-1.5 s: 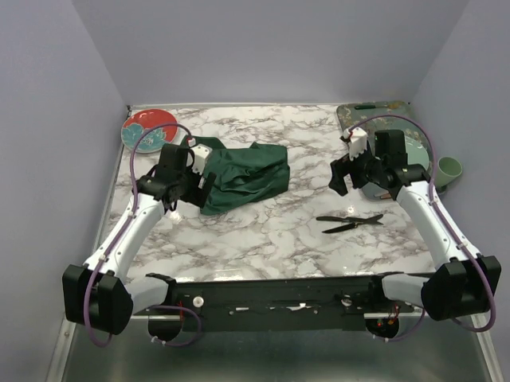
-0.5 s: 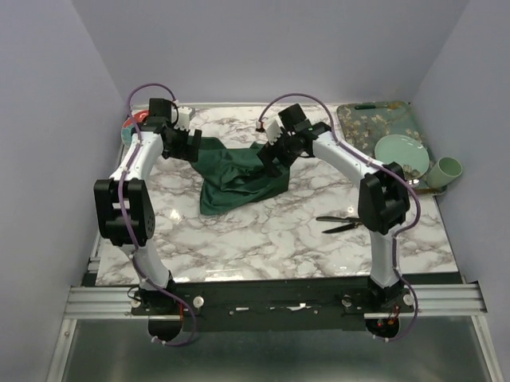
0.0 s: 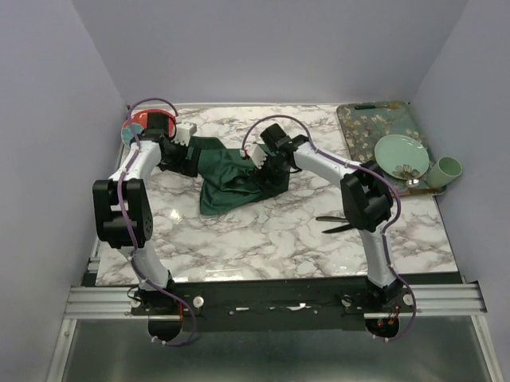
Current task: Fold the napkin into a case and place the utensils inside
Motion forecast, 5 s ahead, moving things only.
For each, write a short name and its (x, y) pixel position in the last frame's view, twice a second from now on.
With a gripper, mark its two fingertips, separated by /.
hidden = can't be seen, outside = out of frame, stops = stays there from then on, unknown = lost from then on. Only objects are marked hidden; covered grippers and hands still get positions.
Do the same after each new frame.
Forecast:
dark green cloth napkin: (241, 175) (243, 176) (245, 176) (234, 181) (217, 187) (201, 193) (200, 193) (199, 195) (198, 195) (196, 195) (201, 188)
robot's left gripper: (176, 168)/(196, 174) (196, 198)/(203, 218) (212, 210)/(212, 218) (182, 144)/(182, 144) (164, 157)/(164, 157) (158, 156)/(158, 156) (158, 158)/(158, 158) (156, 159)/(156, 159) (157, 161)/(157, 161) (154, 163)/(154, 163) (143, 166)/(143, 166)
robot's right gripper: (265, 197)/(273, 181) (274, 209)/(281, 194) (284, 191)/(293, 176) (297, 176)/(307, 159) (275, 190)/(280, 176) (252, 233)/(251, 220) (252, 242)/(249, 231) (251, 247)/(248, 237) (252, 249)/(248, 238) (246, 244)/(246, 244) (265, 223)/(265, 223)

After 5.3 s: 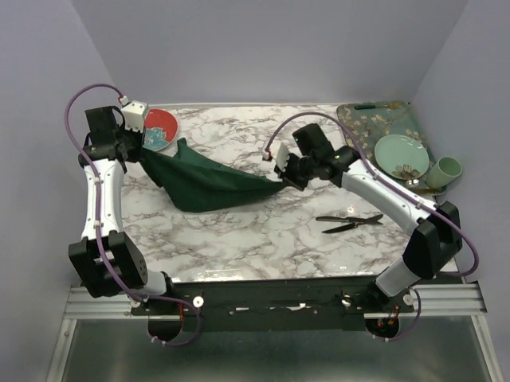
dark green cloth napkin: (207, 181) (231, 148) (241, 161) (239, 191) (236, 196) (240, 196) (241, 206) (241, 217) stops
robot's left gripper: (141, 150)/(141, 150) (136, 113)/(136, 113) (124, 140)/(124, 140) (132, 118)/(132, 118) (164, 127)/(164, 127) (176, 136)/(176, 136) (172, 175)/(172, 175) (171, 229)/(171, 229) (168, 229)/(168, 229) (168, 241)/(168, 241) (166, 241)/(168, 246)
robot's right gripper: (283, 184)/(283, 184) (307, 108)/(307, 108) (365, 111)/(365, 111) (325, 114)/(325, 114) (302, 123)/(302, 123) (300, 130)/(300, 130) (308, 158)/(308, 158) (307, 214)/(307, 214) (310, 215)/(310, 215) (312, 230)/(312, 230) (312, 235)/(314, 226)

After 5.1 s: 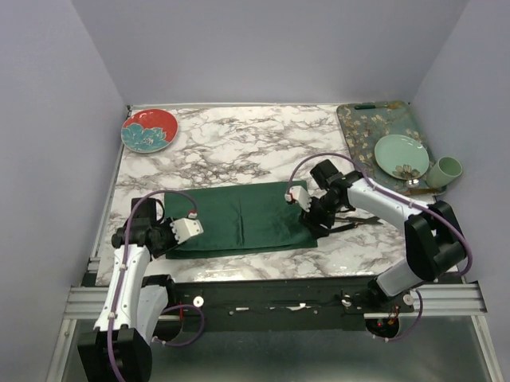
dark green cloth napkin: (240, 220) (240, 220) (240, 220) (240, 220) (238, 217) (241, 191) stops
robot's left gripper: (165, 239)/(168, 247) (166, 213)/(173, 224) (164, 179)/(173, 188) (171, 189)/(175, 194) (174, 188)/(174, 188) (168, 159)/(175, 166) (170, 200)/(176, 210) (170, 203)/(177, 213) (173, 209)/(178, 218) (179, 214)/(181, 221) (179, 215)/(180, 217)
robot's right gripper: (313, 238)/(316, 225) (298, 210)/(303, 196) (286, 178)/(293, 166) (289, 185)/(293, 176) (293, 182)/(293, 182) (293, 160)/(299, 149) (298, 198)/(300, 187) (297, 210)/(299, 202) (298, 208)/(300, 200) (300, 209)/(301, 200) (302, 205)/(303, 201)

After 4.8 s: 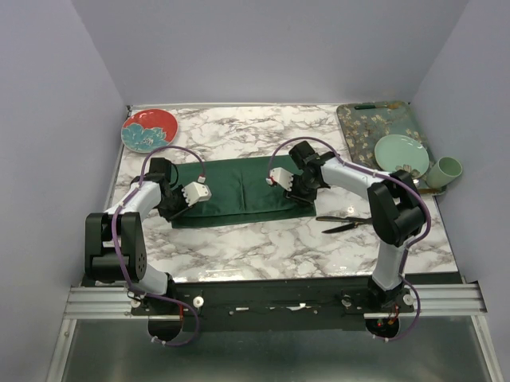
robot's left gripper: (179, 214)/(180, 217) (178, 215)/(178, 215) (179, 223)/(179, 223) (179, 224)/(179, 224) (176, 190)/(184, 202) (188, 151)/(208, 154) (211, 145)/(225, 138) (229, 154)/(238, 143) (224, 158)/(230, 146) (197, 160)/(203, 147) (185, 163)/(192, 151)
robot's right gripper: (302, 206)/(303, 200) (303, 202)/(303, 202) (305, 205)/(305, 205) (305, 209)/(306, 207) (294, 188)/(299, 174) (263, 131)/(278, 123) (249, 127)/(262, 130) (244, 140)/(252, 151) (250, 150)/(258, 162) (254, 148)/(263, 161) (253, 148)/(262, 160)

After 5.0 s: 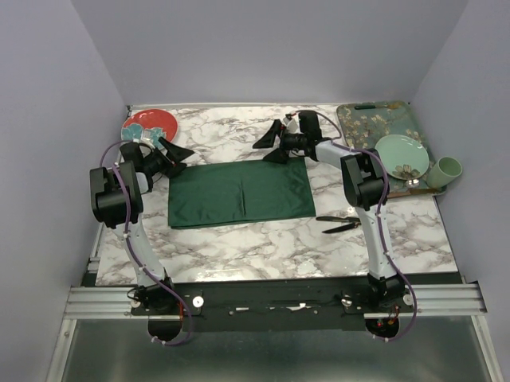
dark green cloth napkin: (241, 193) (242, 193) (242, 193) (251, 193) (253, 193) (250, 192) stops
robot's left gripper: (185, 163)/(192, 151) (186, 164)/(193, 153) (186, 165)/(193, 153) (186, 164)/(193, 153) (195, 158)/(205, 150) (210, 171)/(220, 161) (206, 170)/(215, 160) (179, 162)/(194, 155) (166, 201)/(178, 199) (175, 206)/(187, 205) (181, 200)/(185, 200)
robot's right gripper: (253, 148)/(262, 160) (245, 145)/(251, 158) (262, 145)/(267, 160) (278, 144)/(283, 159) (276, 146)/(282, 160) (271, 149)/(277, 162) (287, 145)/(292, 161) (291, 135)/(300, 145) (308, 166)/(321, 170) (314, 179)/(324, 181) (315, 180)/(323, 181)

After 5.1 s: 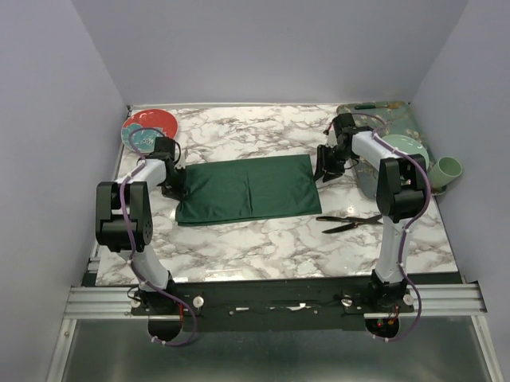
dark green cloth napkin: (249, 189) (237, 191) (261, 189) (268, 189) (274, 189) (277, 189) stops
robot's left gripper: (183, 199)/(183, 199) (174, 196)/(174, 196) (223, 181)/(223, 181) (260, 175)/(260, 175) (285, 173)/(285, 173) (296, 175)/(297, 175) (278, 160)/(288, 163) (257, 179)/(267, 178) (263, 183)/(273, 180) (274, 178)/(275, 177) (286, 153)/(286, 153)
robot's right gripper: (314, 180)/(322, 181) (309, 183)/(317, 185) (308, 182)/(315, 184) (308, 181)/(315, 183) (309, 181)/(317, 183) (310, 182)/(318, 183) (309, 178)/(315, 180) (302, 170)/(310, 171) (298, 173)/(306, 174) (297, 174)/(307, 175) (298, 180)/(309, 180)

